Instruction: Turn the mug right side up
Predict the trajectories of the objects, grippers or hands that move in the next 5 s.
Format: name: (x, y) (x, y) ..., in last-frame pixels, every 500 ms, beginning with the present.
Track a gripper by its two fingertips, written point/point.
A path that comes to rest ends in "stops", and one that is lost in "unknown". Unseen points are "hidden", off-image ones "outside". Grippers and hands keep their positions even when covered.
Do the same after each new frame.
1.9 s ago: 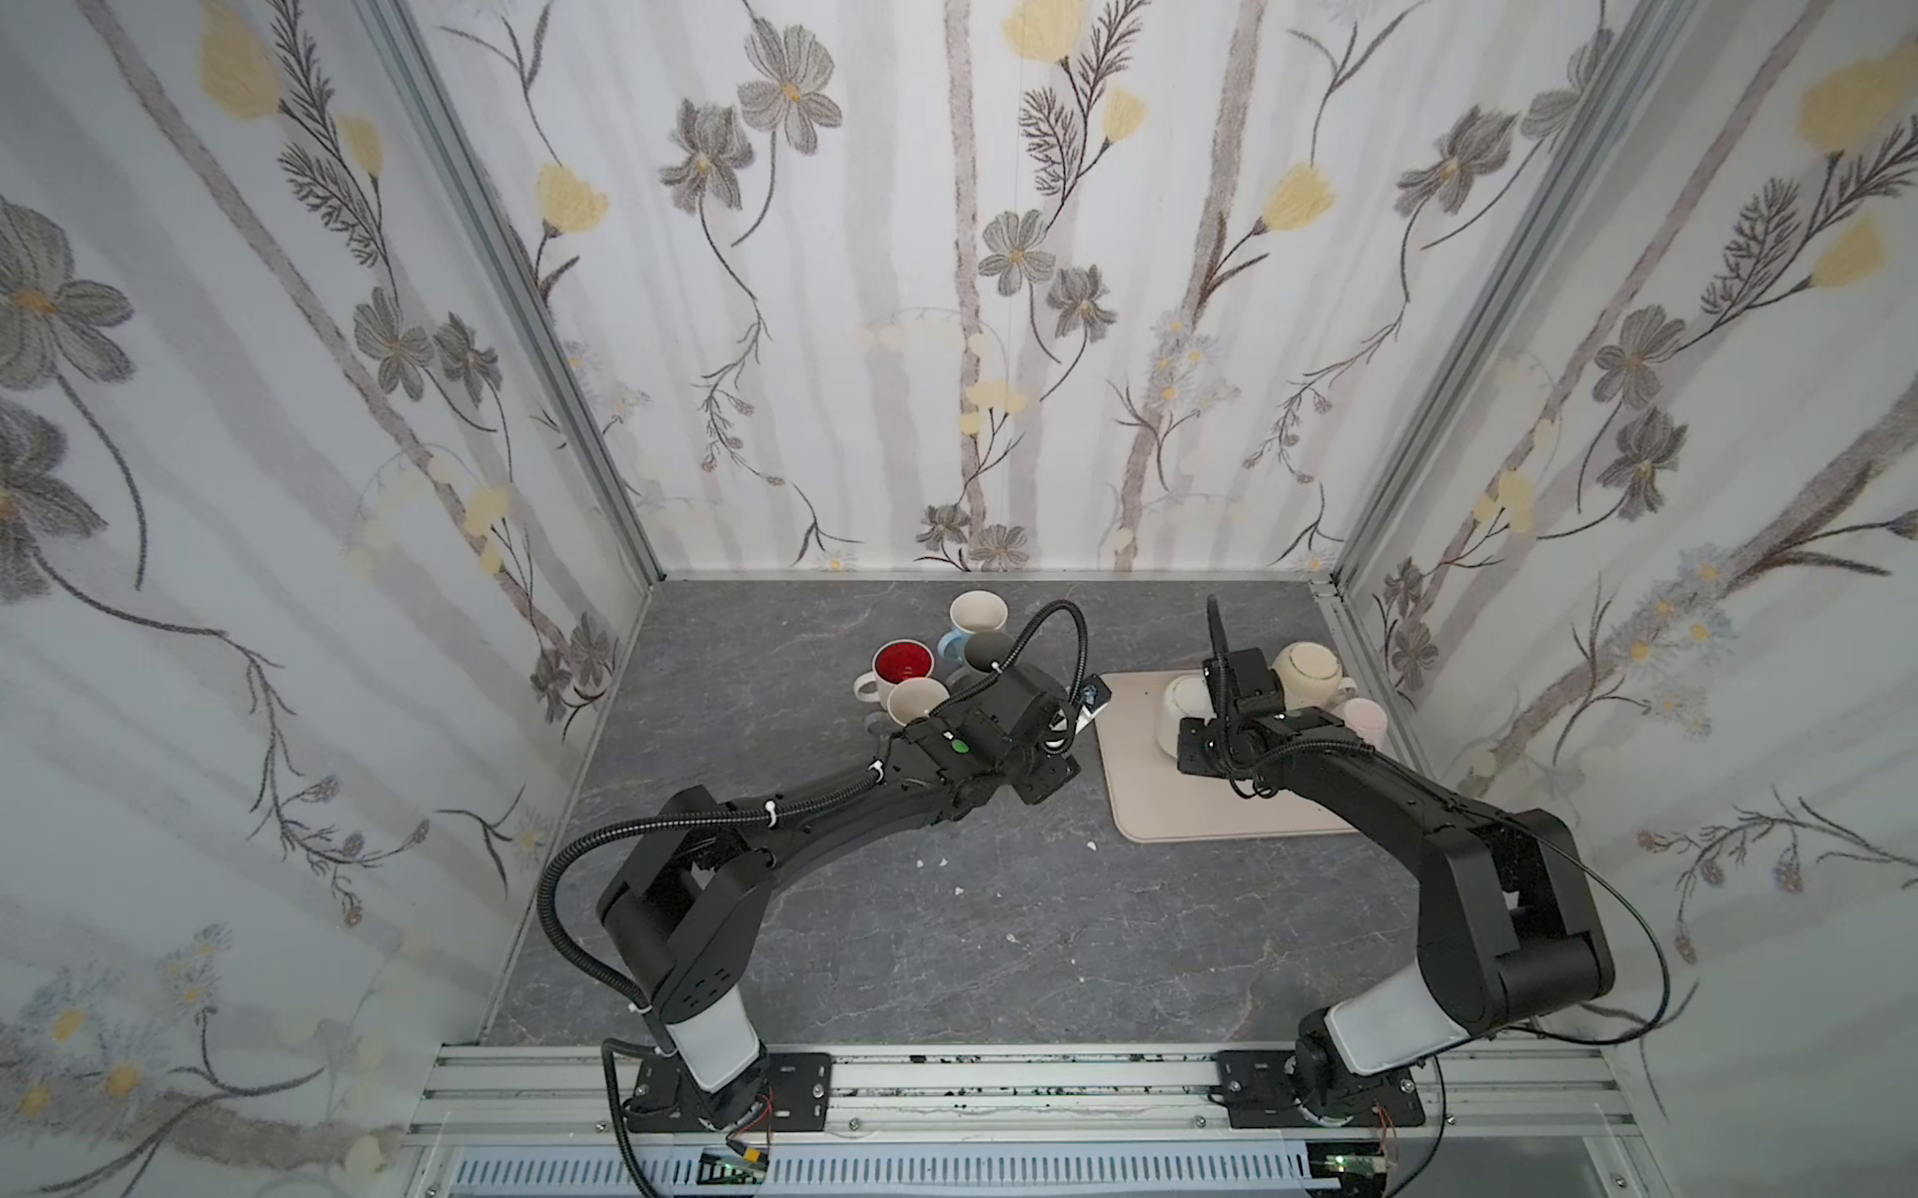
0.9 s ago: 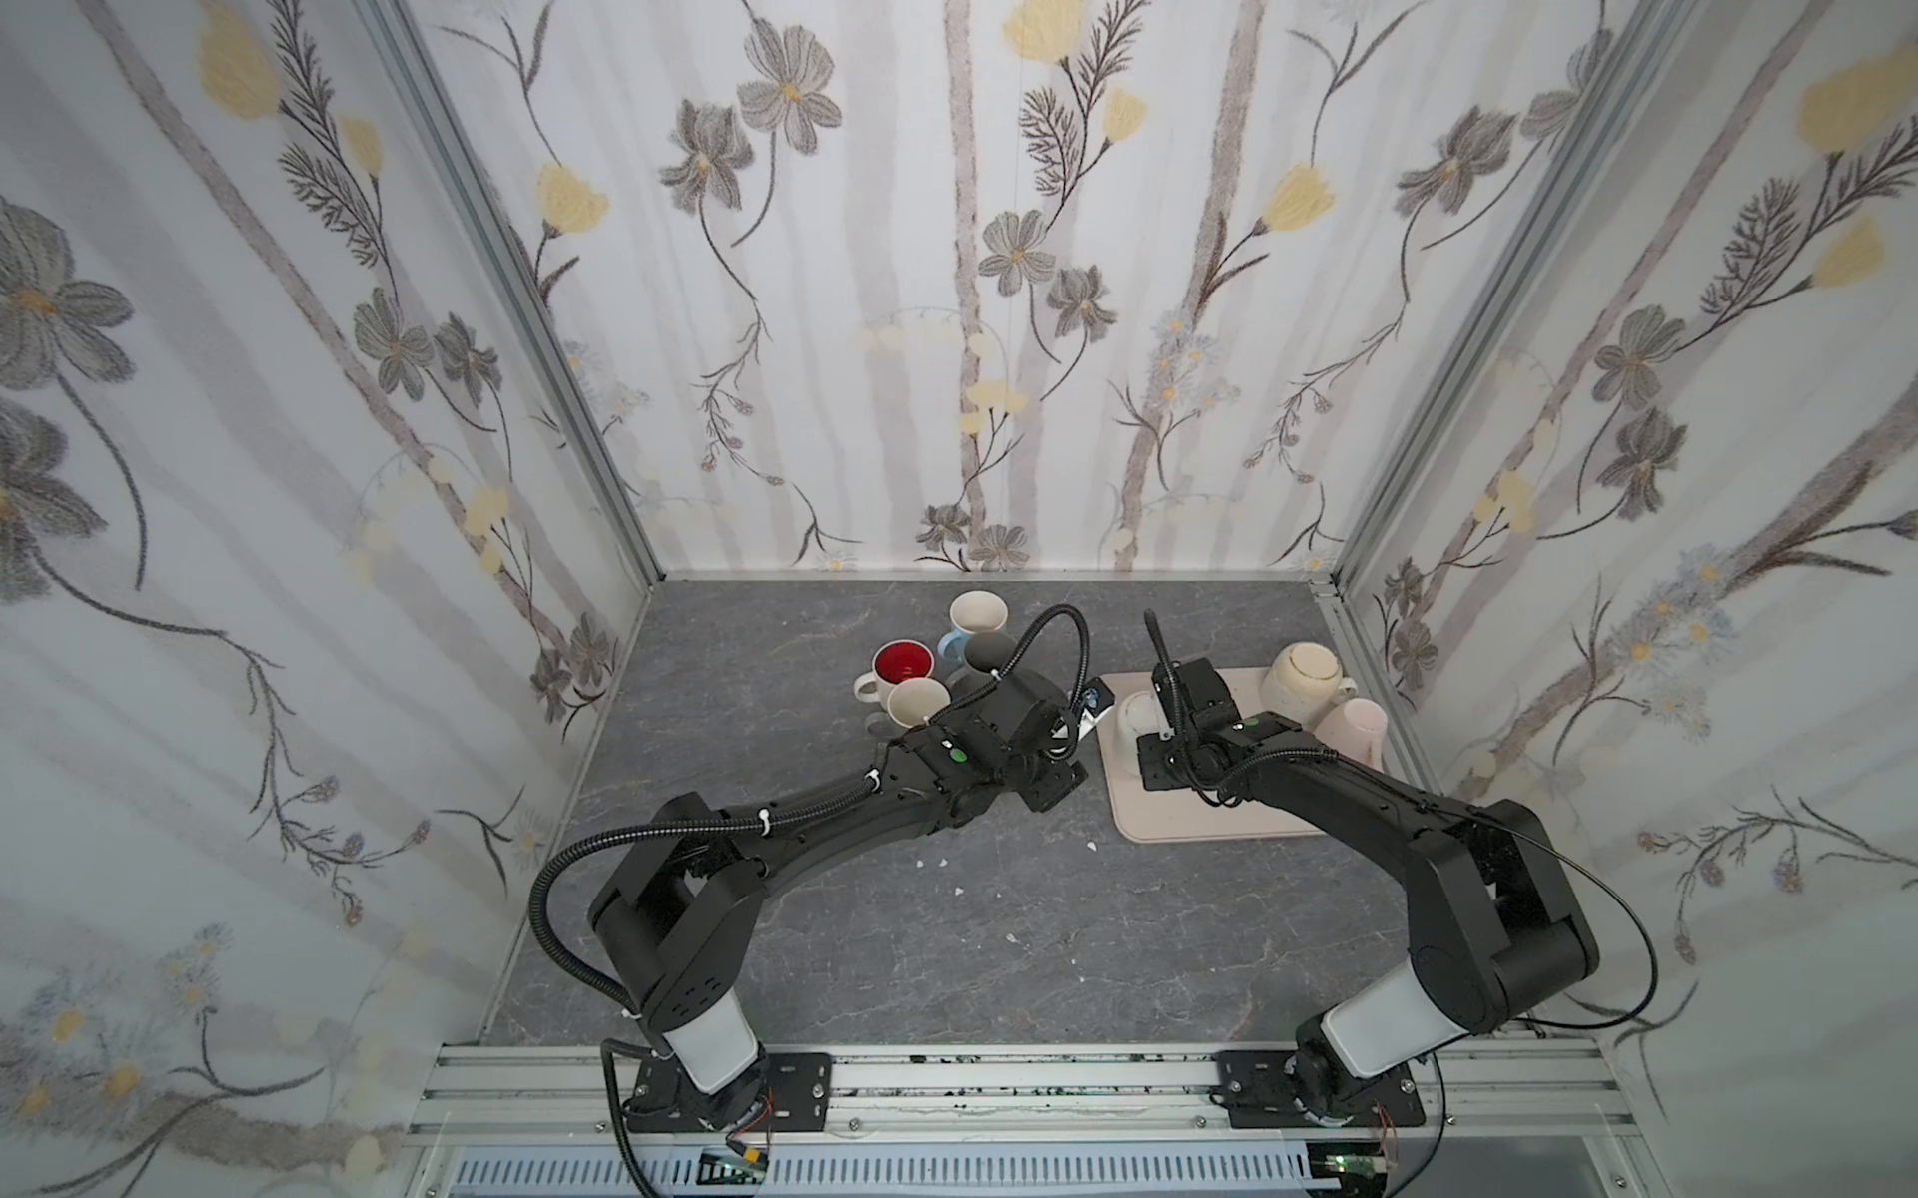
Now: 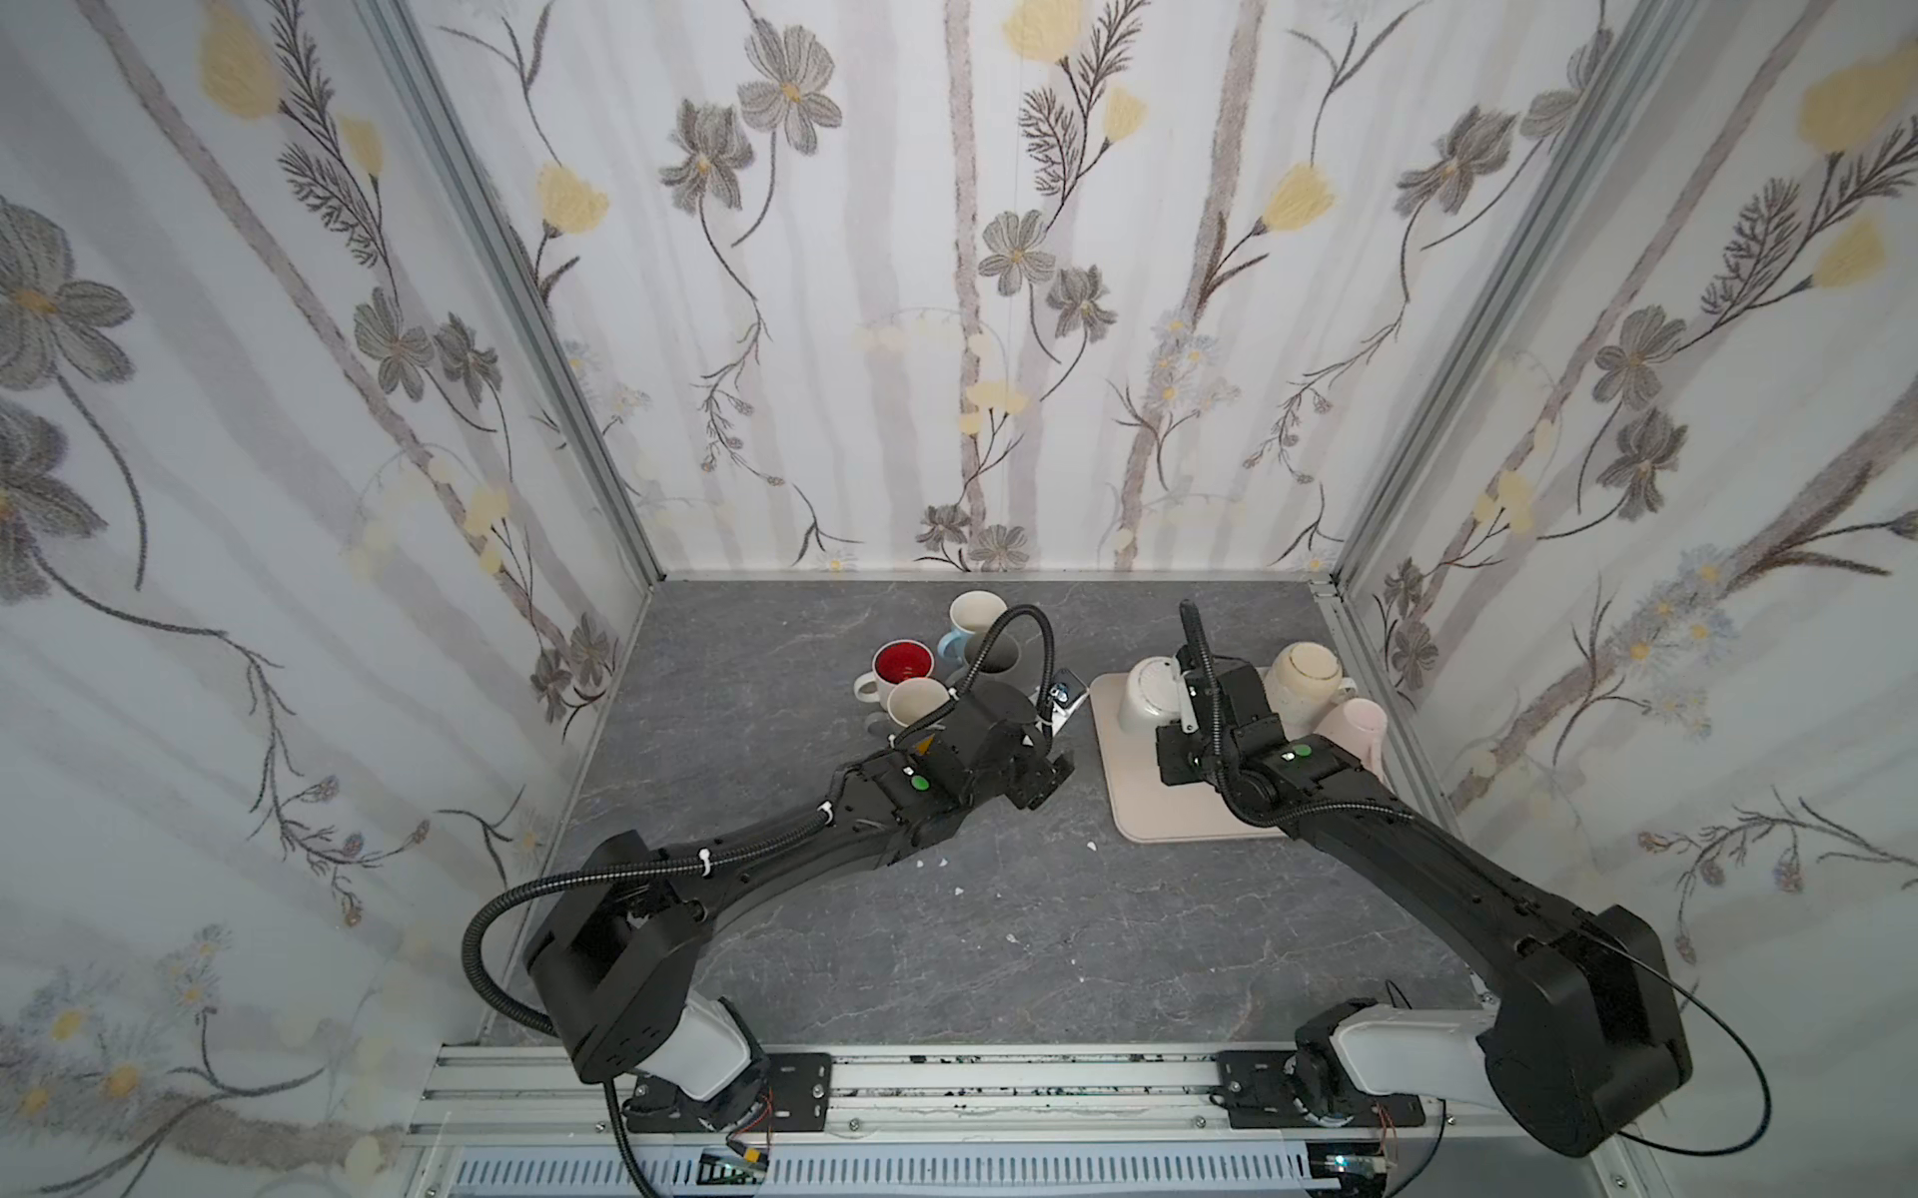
white mug: (1157, 698) (1127, 650) (1084, 639) (1057, 639) (1037, 644) (1044, 644) (1053, 640) (1072, 623) (1103, 626) (1100, 664) (1055, 692)
robot's left gripper: (1028, 712)/(1070, 756) (978, 681)/(1036, 721) (968, 677)/(1020, 710) (1011, 688)/(1034, 719) (1033, 686)/(1040, 706) (1045, 693)/(1046, 699) (1048, 690)/(1049, 694) (1060, 668)/(1063, 671) (1082, 659)/(1087, 663) (1066, 691)/(1071, 696) (1017, 715)/(1021, 721)
robot's right gripper: (1171, 735)/(1179, 734) (1147, 692)/(1154, 691) (1109, 680)/(1113, 678) (1077, 685)/(1078, 682) (1068, 696)/(1068, 693) (1071, 697)/(1072, 694) (1085, 700)/(1100, 677) (1177, 671)/(1210, 668) (1221, 695)/(1255, 704) stops

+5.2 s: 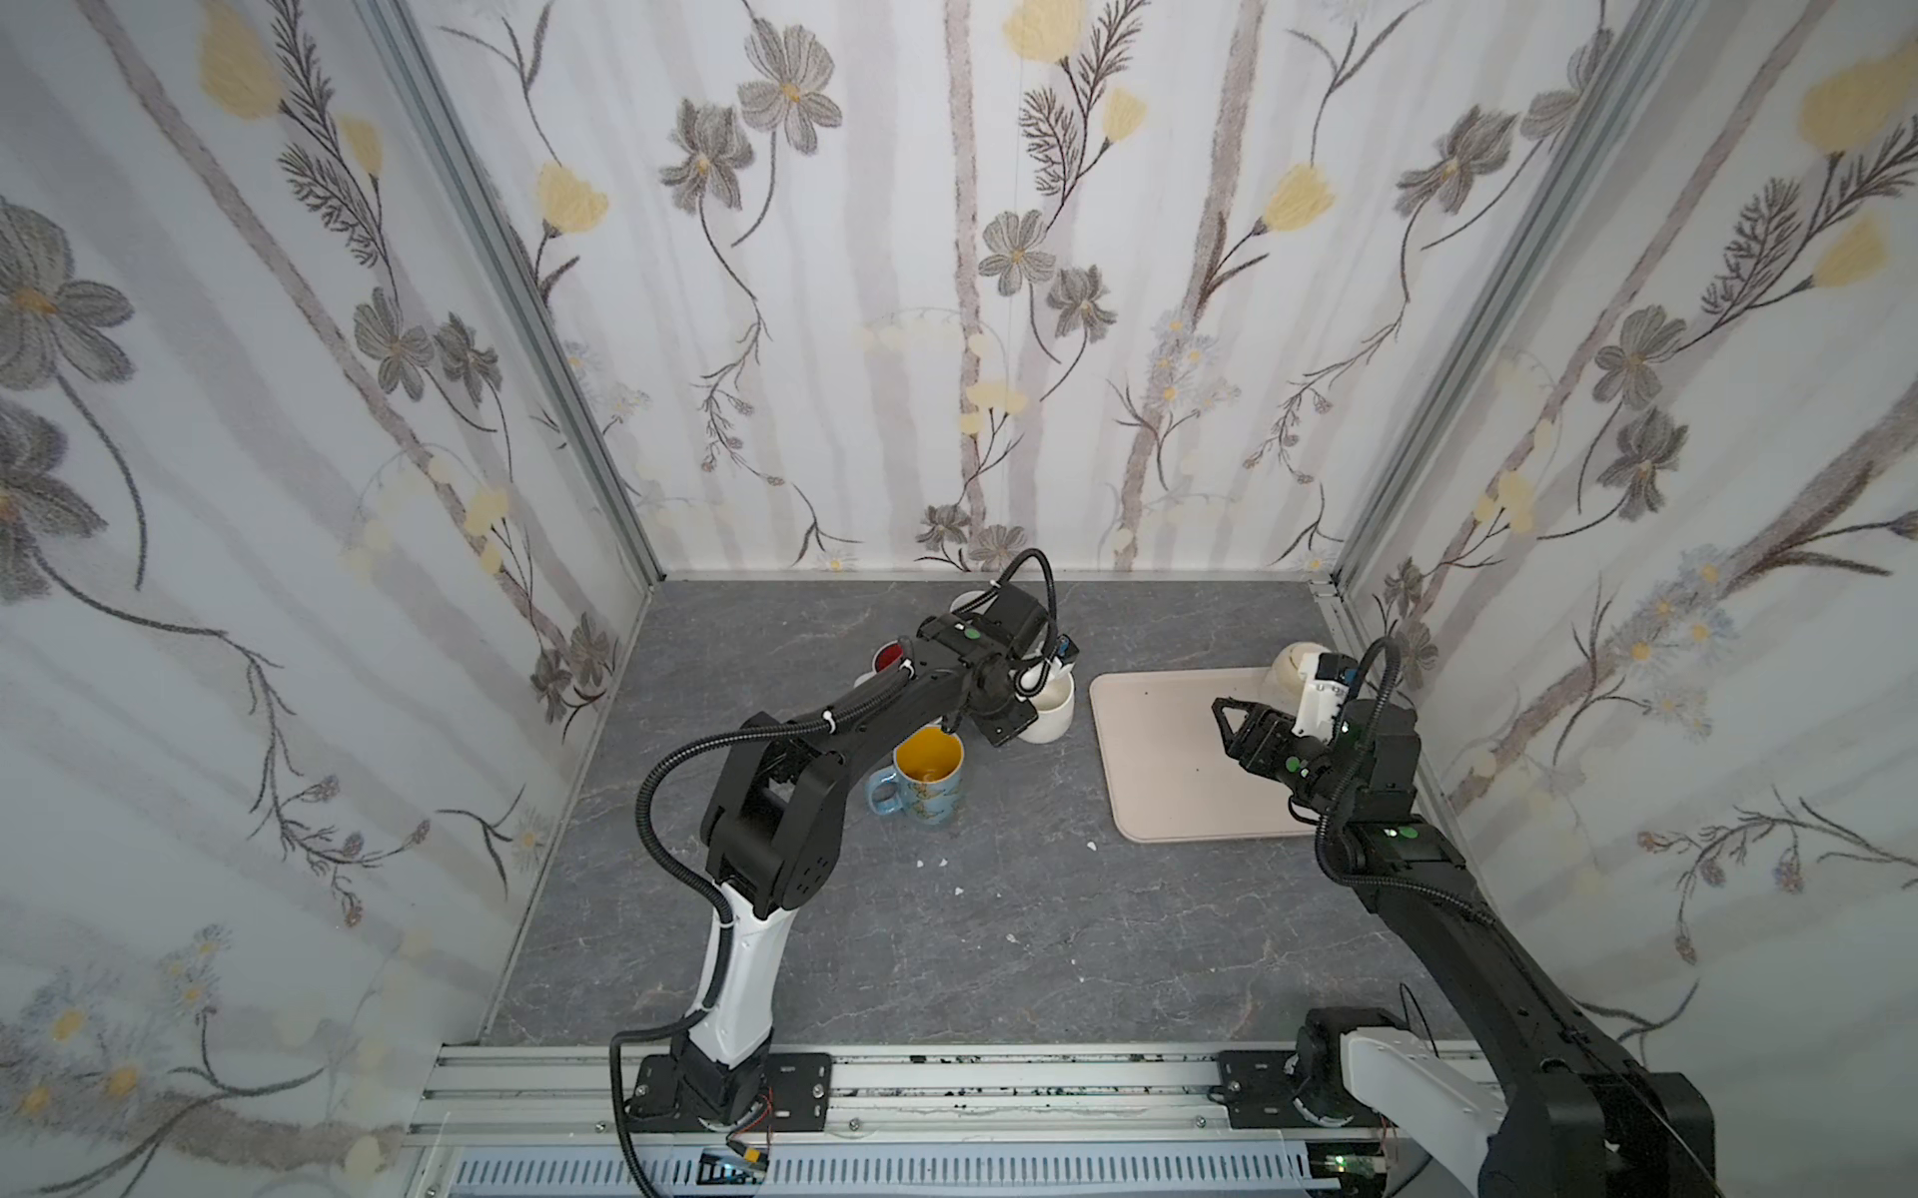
pink mug: hidden hidden hidden (1348, 743) (1347, 743) (1339, 745) (1292, 756) (1221, 772) stops
robot's left gripper: (1010, 718)/(1014, 724) (988, 736)/(992, 742) (979, 712)/(996, 737) (1013, 697)/(1034, 727) (1065, 724)/(1086, 758) (1080, 739)/(1101, 775) (1079, 742)/(1100, 778) (1089, 756)/(1112, 792) (1112, 769)/(1134, 806) stops
robot's right gripper: (1216, 703)/(1249, 715) (1213, 702)/(1245, 714) (1213, 695)/(1245, 707) (1319, 672)/(1362, 703) (1387, 689)/(1431, 728) (1361, 691)/(1398, 720) (1291, 711)/(1323, 734) (1207, 711)/(1240, 734) (1223, 737)/(1266, 752) (1202, 784)/(1239, 792) (1194, 774)/(1215, 777)

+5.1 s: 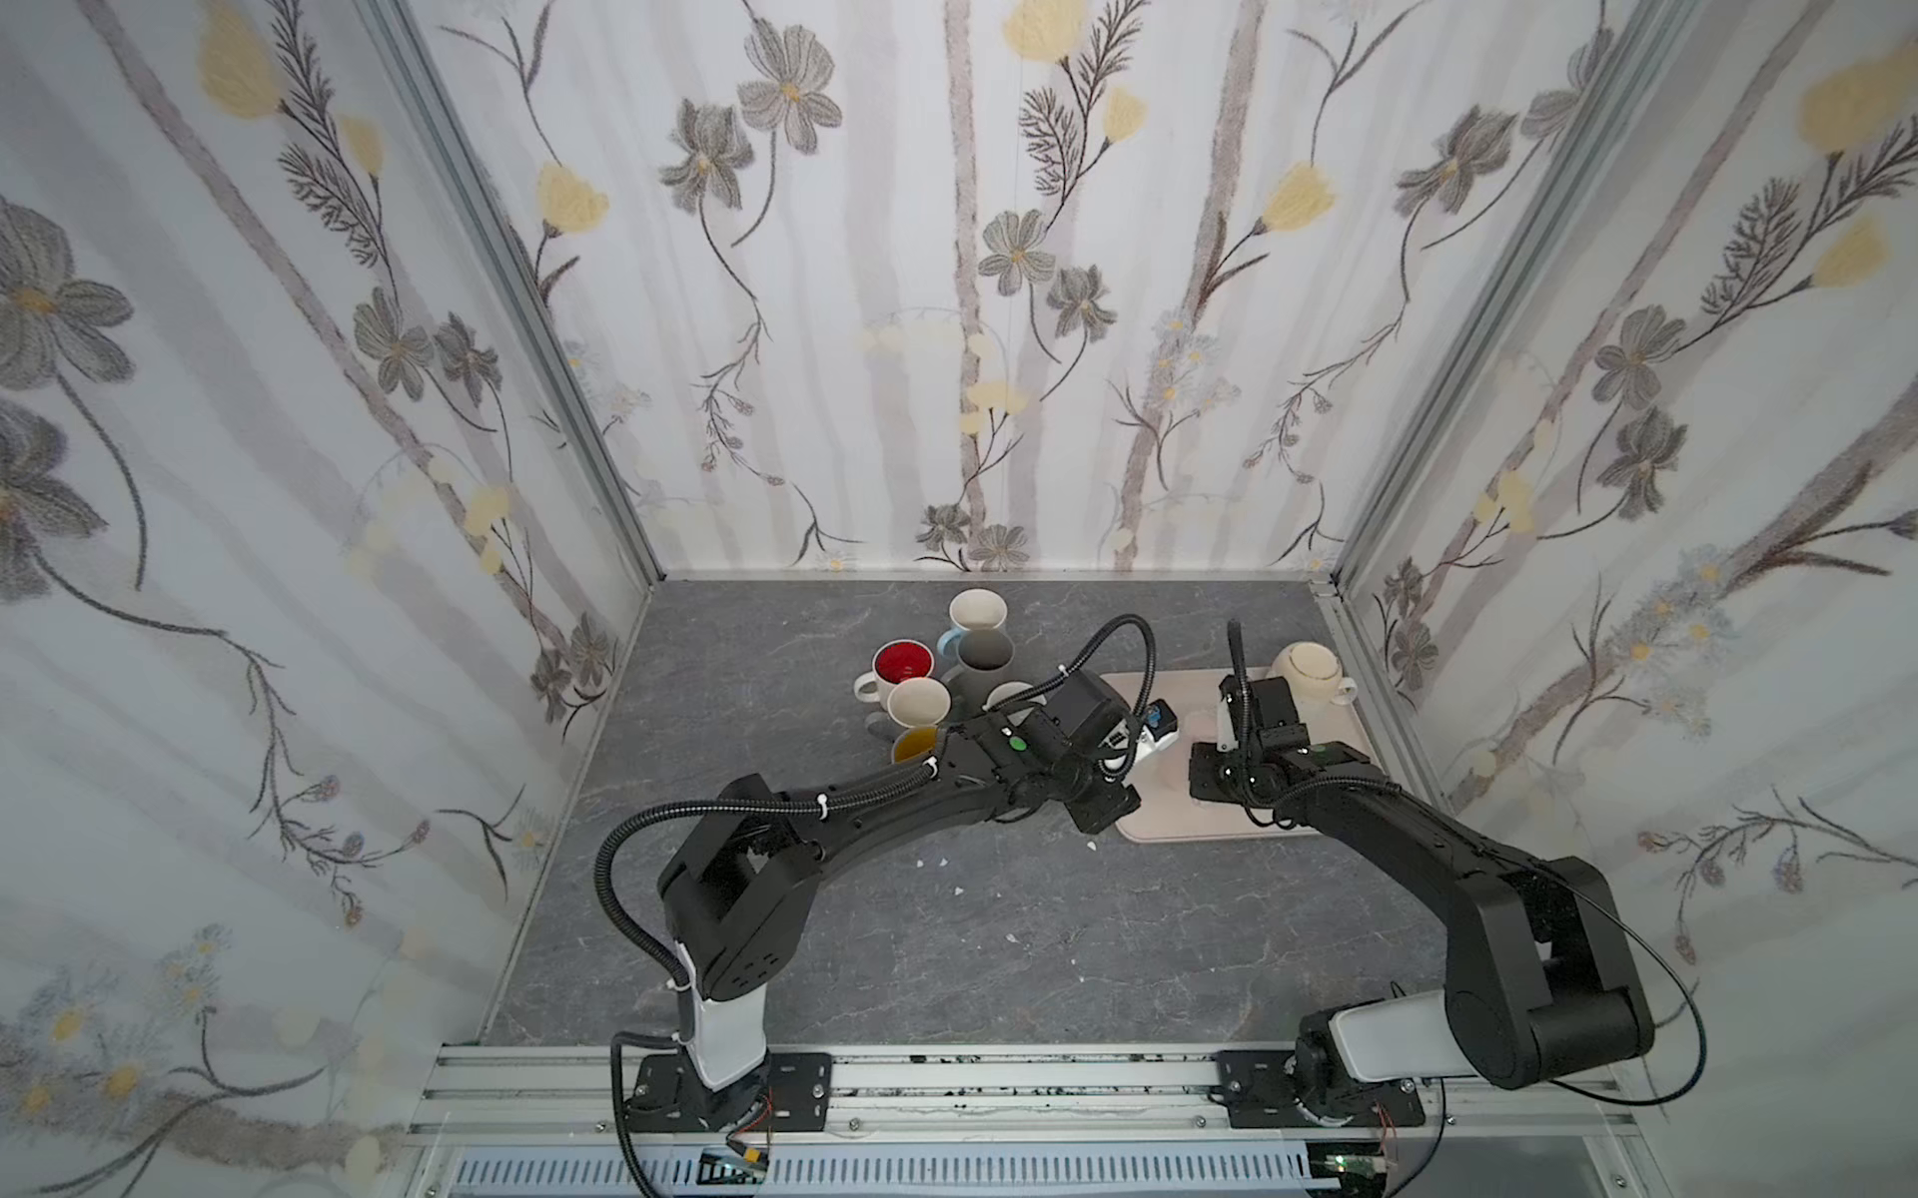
pink mug: (1208, 776) (1195, 763) (1183, 728) (1171, 688) (1138, 633) (1092, 630) (1077, 635) stops
robot's left gripper: (1114, 774)/(1138, 811) (1110, 775)/(1134, 813) (1102, 773)/(1127, 811) (1079, 738)/(1116, 782) (1014, 693)/(1062, 732) (1040, 678)/(1066, 720) (1063, 678)/(1073, 706) (1073, 676)/(1078, 698) (1082, 687)/(1082, 690) (1079, 687)/(1080, 691) (1067, 689)/(1070, 693)
robot's right gripper: (1197, 772)/(1212, 773) (1200, 763)/(1205, 763) (1203, 738)/(1209, 738) (1189, 713)/(1194, 714) (1158, 663)/(1160, 662) (1118, 662)/(1119, 659) (1107, 673)/(1107, 669) (1105, 674)/(1105, 671) (1108, 671)/(1108, 667) (1131, 666)/(1147, 646) (1218, 636)/(1250, 636)

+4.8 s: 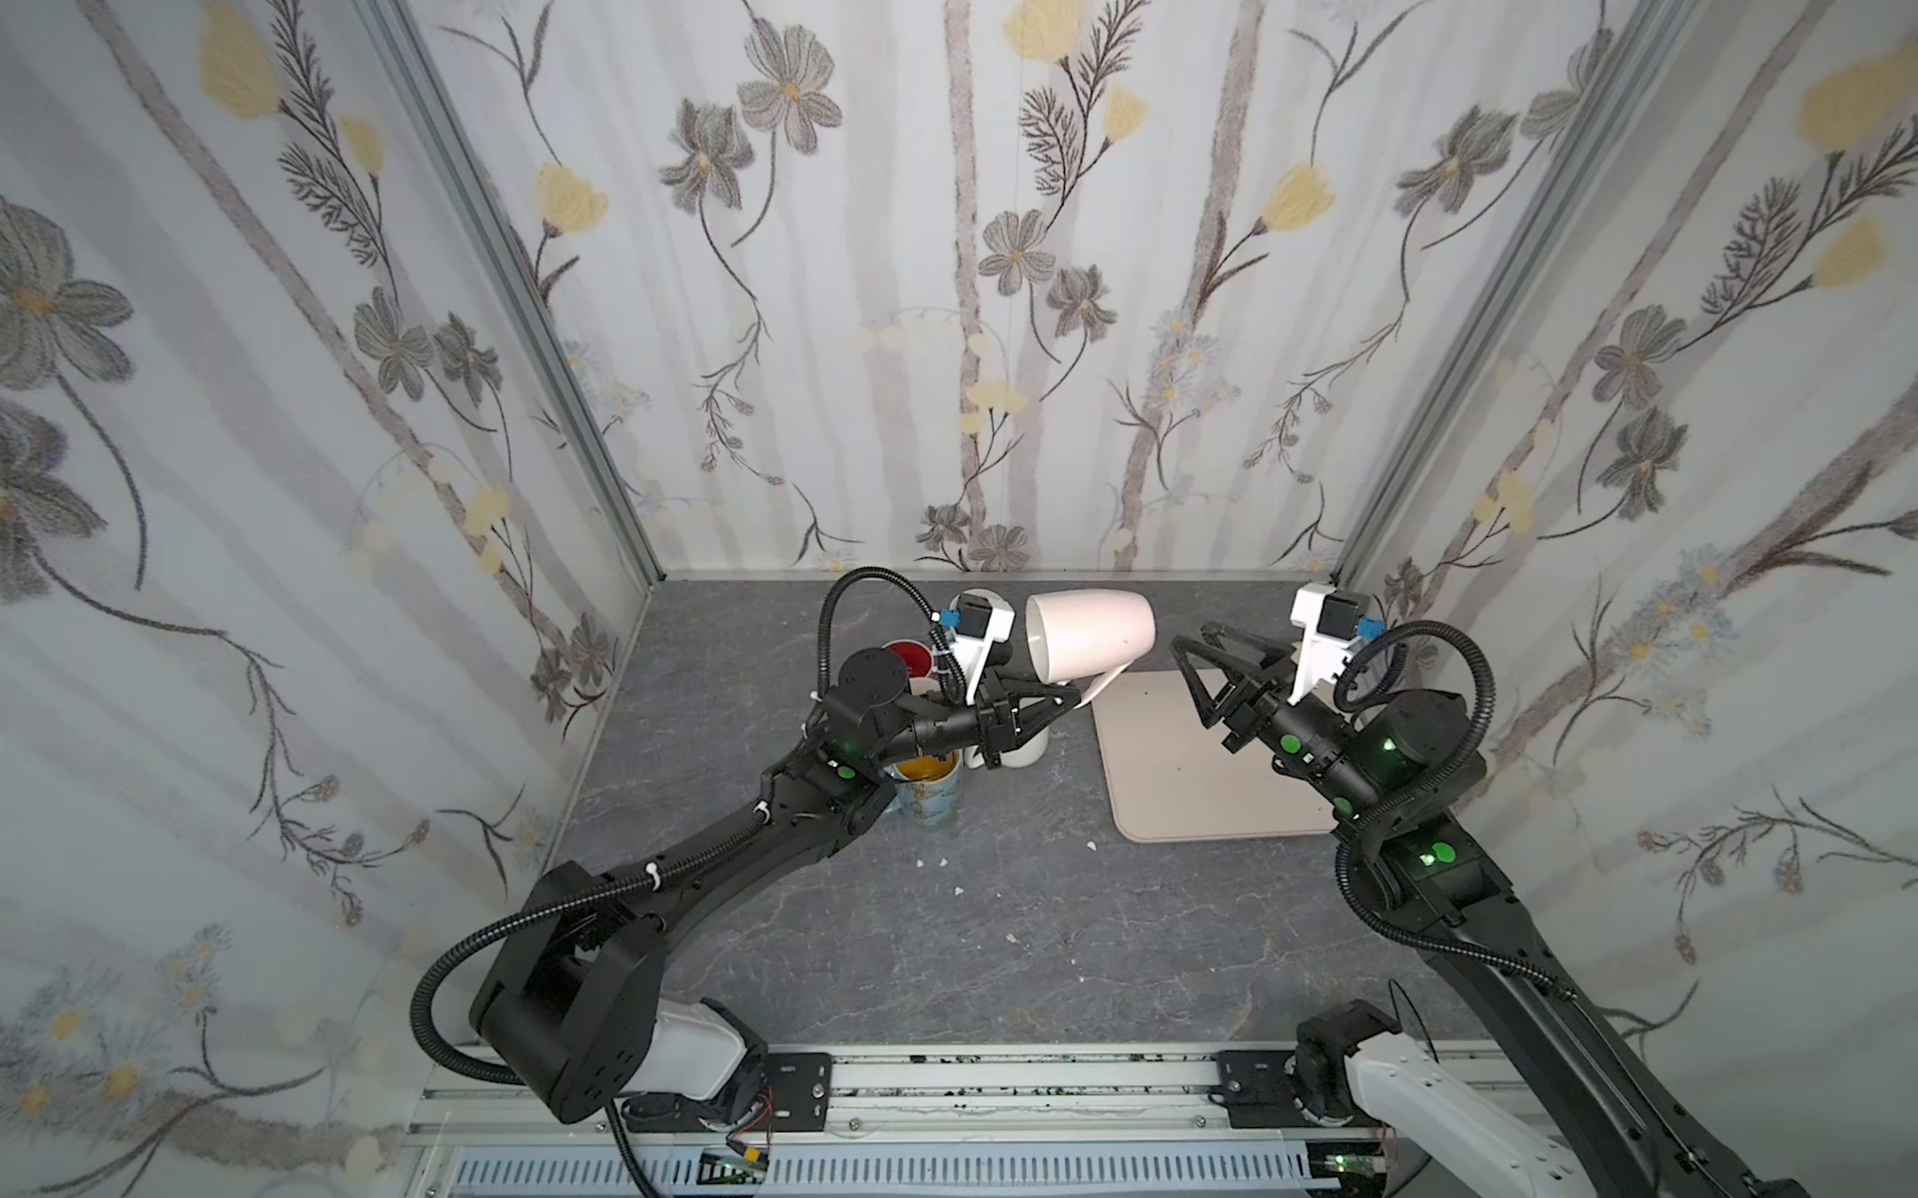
pink mug: (1088, 638) (1076, 656) (1072, 716) (1052, 756) (1039, 761) stops
cream speckled mug: (1304, 683) (1304, 683) (1304, 683) (1304, 683) (1304, 683) (1303, 683) (1291, 688) (1255, 706) (1220, 725) stops
robot's left gripper: (1074, 688)/(1076, 692) (1052, 703)/(1056, 707) (1047, 759)/(1051, 764) (1014, 786)/(1017, 791) (1002, 790)/(1005, 795) (995, 787)/(1002, 799) (994, 770)/(1007, 793) (1001, 754)/(1016, 780) (1020, 743)/(1037, 772) (1075, 760)/(1094, 794) (1086, 761)/(1105, 796)
robot's right gripper: (1175, 641)/(1203, 628) (1244, 649)/(1276, 658) (1235, 667)/(1266, 678) (1239, 673)/(1269, 685) (1264, 646)/(1302, 663) (1296, 633)/(1341, 655) (1289, 637)/(1335, 657) (1274, 659)/(1303, 670) (1201, 688)/(1233, 701) (1226, 735)/(1269, 745) (1216, 746)/(1257, 750)

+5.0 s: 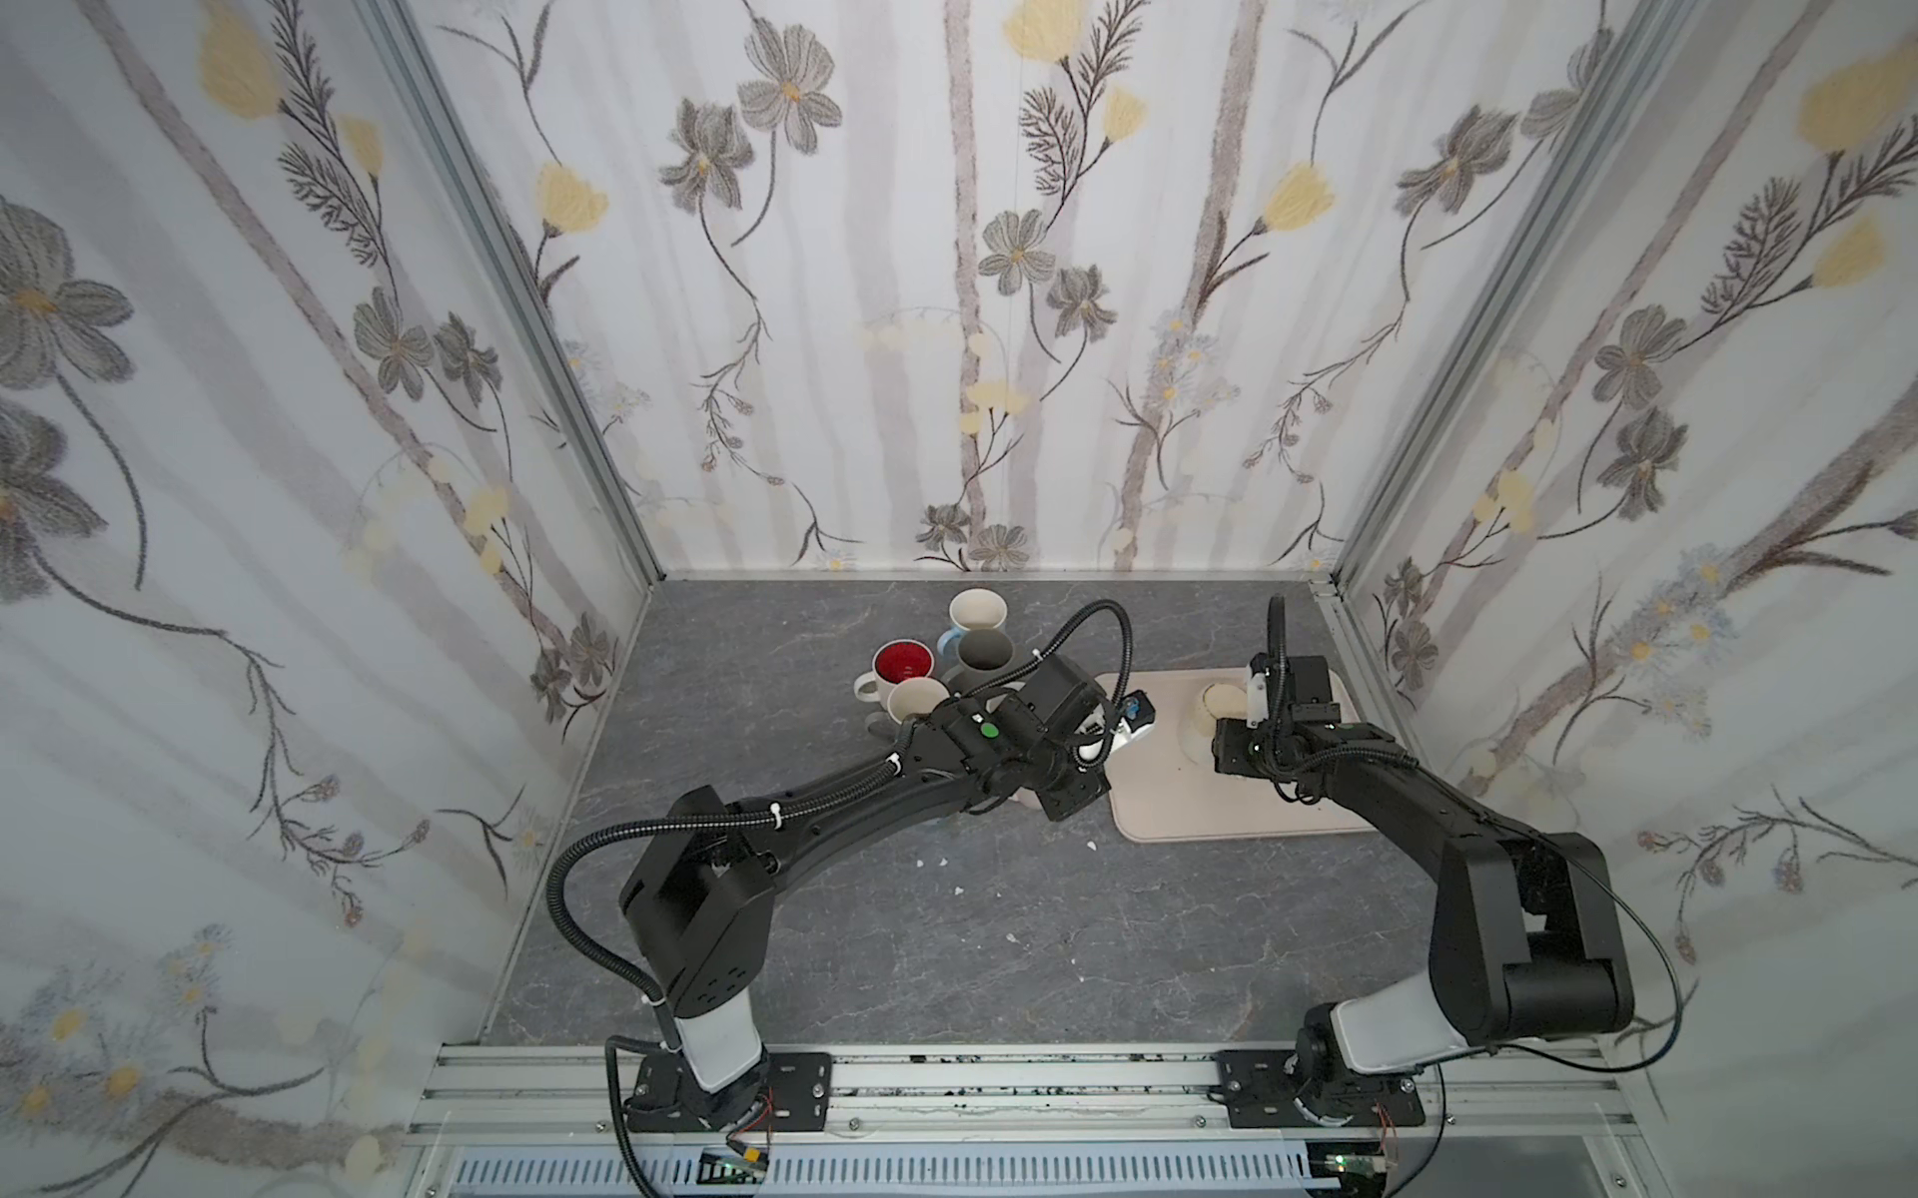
cream speckled mug: (1220, 725) (1217, 720) (1226, 697) (1198, 651) (1130, 612) (1058, 613) (1019, 617) stops
robot's left gripper: (1086, 761)/(1105, 796) (1082, 761)/(1102, 796) (1077, 756)/(1098, 792) (1043, 713)/(1079, 760) (996, 673)/(1046, 721) (1007, 674)/(1026, 712) (1008, 675)/(1014, 698) (1015, 677)/(1015, 686) (1017, 679)/(1017, 683) (1013, 678)/(1013, 681) (1004, 688)/(1006, 692)
robot's right gripper: (1216, 746)/(1257, 750) (1210, 756)/(1226, 757) (1220, 738)/(1229, 738) (1196, 691)/(1204, 692) (1129, 654)/(1134, 652) (1053, 667)/(1054, 661) (1026, 675)/(1026, 669) (1014, 673)/(1015, 667) (1019, 679)/(1024, 665) (1045, 687)/(1059, 655) (1071, 684)/(1091, 653)

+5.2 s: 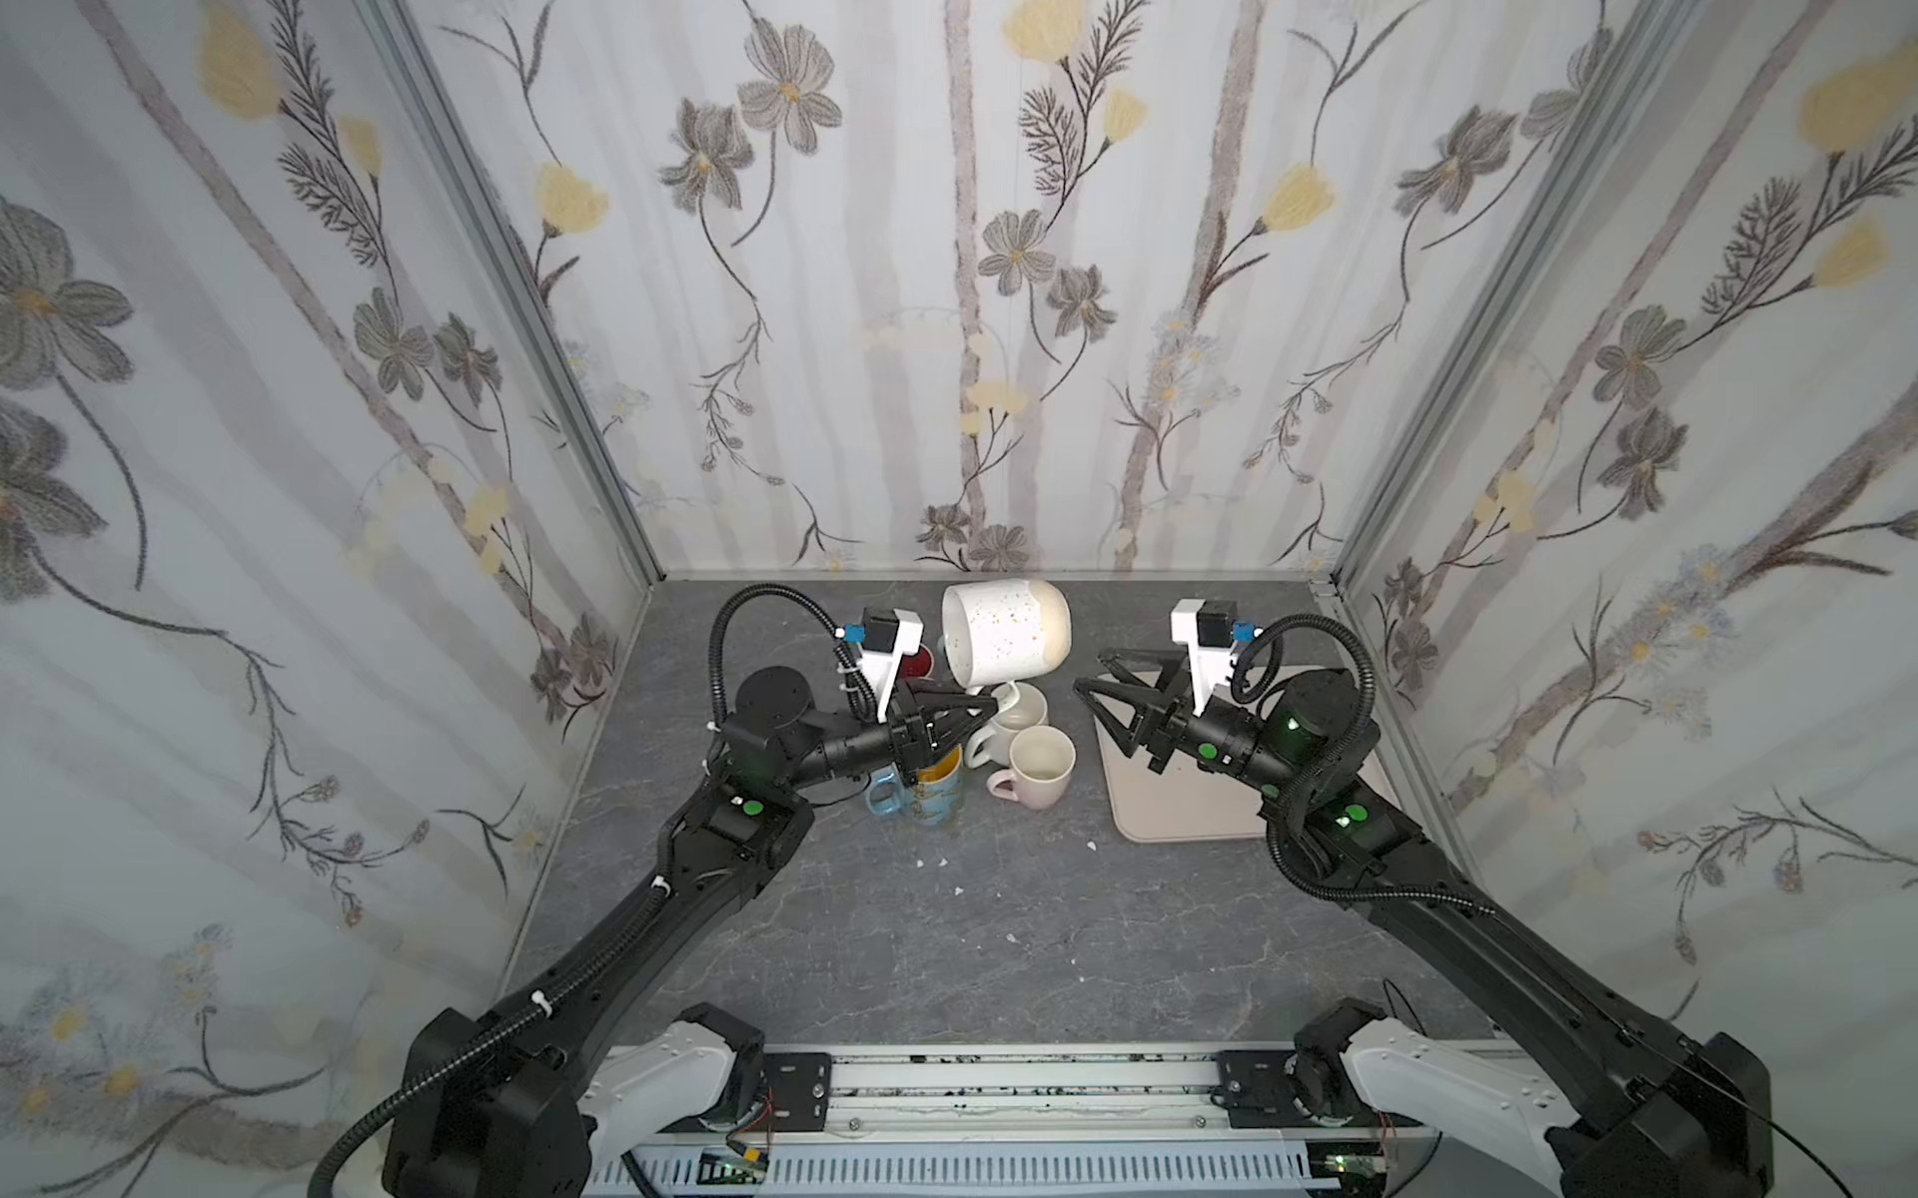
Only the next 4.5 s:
cream speckled mug: (1007, 635) (996, 692) (1034, 747) (1035, 804) (989, 833) (966, 837) (952, 839) stops
robot's left gripper: (990, 696)/(993, 701) (960, 760)/(965, 764) (998, 802)/(1003, 807) (1005, 851)/(1010, 858) (934, 867)/(938, 874) (907, 874)/(910, 882) (886, 823)/(912, 876) (814, 735)/(873, 795) (764, 708)/(842, 737) (734, 728)/(815, 724)
robot's right gripper: (1076, 685)/(1098, 657) (1089, 686)/(1117, 667) (1104, 703)/(1137, 693) (1115, 711)/(1149, 704) (1124, 714)/(1158, 708) (1129, 716)/(1163, 712) (1155, 707)/(1201, 705) (1234, 703)/(1312, 717) (1257, 743)/(1339, 761) (1245, 759)/(1326, 770)

